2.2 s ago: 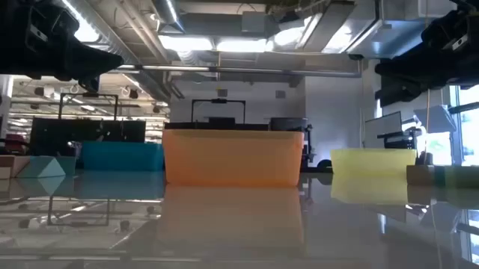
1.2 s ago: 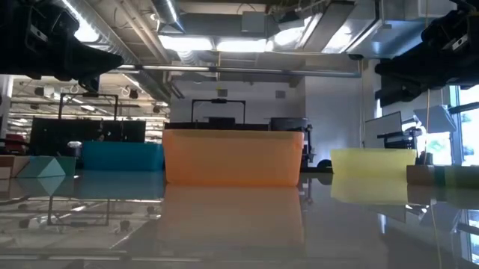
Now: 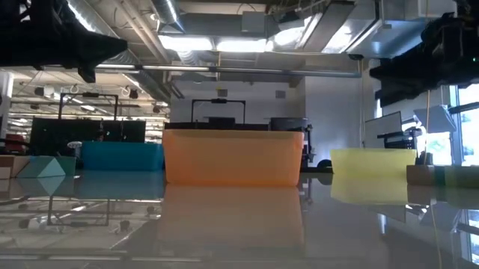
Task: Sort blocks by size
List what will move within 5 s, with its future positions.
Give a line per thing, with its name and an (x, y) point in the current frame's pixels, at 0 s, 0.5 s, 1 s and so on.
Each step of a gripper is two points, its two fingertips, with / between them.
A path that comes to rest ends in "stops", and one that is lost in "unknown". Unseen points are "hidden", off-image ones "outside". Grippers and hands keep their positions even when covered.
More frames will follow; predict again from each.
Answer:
tan wooden block: (421, 175) (421, 175) (421, 175) (421, 175) (421, 175) (421, 175) (421, 175) (421, 175) (396, 157) (371, 140) (362, 135)
robot's right gripper: (369, 73)/(369, 73) (365, 69)/(364, 70) (385, 70)/(385, 71) (416, 116)/(410, 120) (427, 143)/(402, 140) (434, 156)/(408, 151) (443, 177)/(414, 169) (429, 175)/(410, 170) (416, 174)/(404, 170) (371, 145)/(366, 142) (346, 124)/(349, 121)

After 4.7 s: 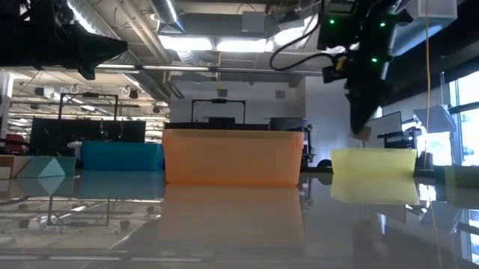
robot's left gripper: (127, 46)/(127, 46) (127, 46)/(127, 46) (127, 46)/(127, 46) (127, 47)/(127, 47) (127, 47)/(127, 46) (142, 35)/(141, 30) (129, 54)/(127, 44) (56, 105)/(50, 96) (23, 145)/(7, 145) (18, 159)/(2, 165) (24, 166)/(6, 171)
robot's right gripper: (354, 130)/(352, 127) (351, 125)/(356, 123) (357, 139)/(363, 137) (354, 139)/(365, 136) (302, 87)/(308, 92) (279, 72)/(282, 79) (278, 72)/(280, 79) stops

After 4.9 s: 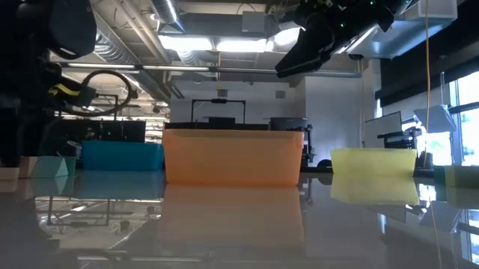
pinkish-brown block: (21, 167) (18, 166) (14, 166) (11, 166) hidden hidden hidden (71, 91) (156, 38) (199, 28) (218, 30)
teal triangular block: (50, 167) (54, 167) (59, 167) (63, 167) stops
flat pale pink block: (7, 173) (11, 174) (15, 174) (19, 174) stops
robot's left gripper: (28, 165)/(9, 171) (21, 164)/(5, 167) (27, 169)/(15, 174) (39, 153)/(31, 156) (20, 153)/(2, 156) outside outside (78, 97)/(70, 91) (174, 35)/(174, 24) (219, 35)/(219, 23) (232, 28)/(232, 14)
robot's right gripper: (277, 70)/(278, 77) (277, 70)/(278, 77) (280, 78)/(281, 84) (280, 78)/(282, 85) (280, 78)/(282, 85) (280, 79)/(282, 85) (280, 79)/(282, 85) (278, 76)/(280, 82) (244, 46)/(242, 53) (225, 25)/(229, 19) (211, 19)/(217, 13)

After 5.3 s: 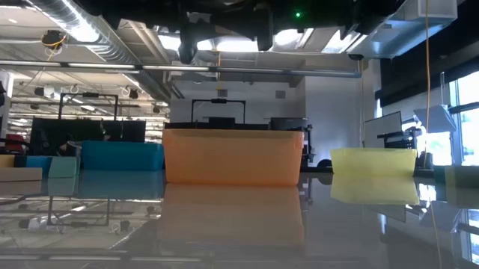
pinkish-brown block: (220, 29) (239, 38) (292, 80) (333, 113) hidden hidden hidden hidden hidden hidden hidden
olive green block: (463, 176) (463, 176) (463, 176) (463, 176) (463, 176) (463, 176) (463, 176) (463, 176) (463, 176) (463, 176) (436, 157)
robot's left gripper: (231, 28)/(232, 14) (205, 53)/(208, 36) (158, 97)/(164, 90) (152, 117)/(159, 110) (157, 113)/(163, 106) (157, 113)/(163, 106) stops
robot's right gripper: (212, 21)/(215, 16) (227, 32)/(229, 30) (289, 88)/(292, 86) (334, 124)/(339, 123) (348, 149)/(355, 148) (348, 137)/(359, 136) (368, 121)/(375, 122) (414, 130)/(414, 132) (467, 159)/(453, 157) (476, 182)/(462, 178) (454, 164)/(448, 163)

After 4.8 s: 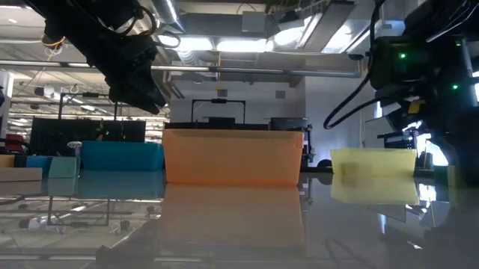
olive green block: (465, 176) (394, 128) (350, 121) (348, 121) hidden hidden hidden hidden hidden hidden hidden
robot's left gripper: (158, 112)/(164, 105) (161, 109)/(166, 103) (164, 107)/(169, 100) (165, 105)/(170, 98) stops
robot's right gripper: (473, 180)/(465, 178) (390, 130)/(388, 131) (343, 123)/(347, 122) (348, 126)/(354, 125) (349, 136)/(359, 135) (325, 125)/(340, 127) (283, 106)/(290, 112) (266, 145)/(273, 145) (261, 163)/(268, 163) (261, 168)/(265, 168) (263, 153)/(267, 153)

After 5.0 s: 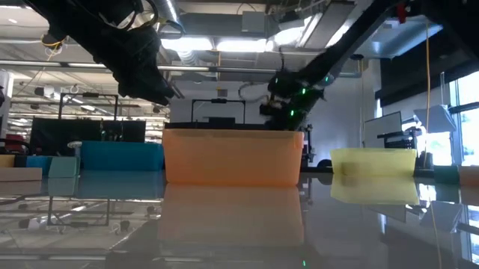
red triangular block: hidden (254, 101) (236, 95) (233, 124) hidden hidden hidden hidden hidden hidden hidden
robot's left gripper: (168, 103)/(172, 96) (168, 103)/(172, 96) (168, 102)/(173, 95) (170, 100)/(175, 93) (170, 101)/(175, 93) (169, 95)/(171, 89) (129, 103)/(115, 100) (126, 116)/(114, 114) (104, 124)/(77, 124) (81, 154)/(48, 154) (82, 175)/(49, 177)
robot's right gripper: (263, 153)/(267, 153) (249, 99)/(251, 103) (232, 92)/(231, 97) (230, 129)/(230, 131) (229, 142)/(229, 143) (254, 94)/(250, 104) (279, 93)/(274, 104) (278, 100)/(275, 110) stops

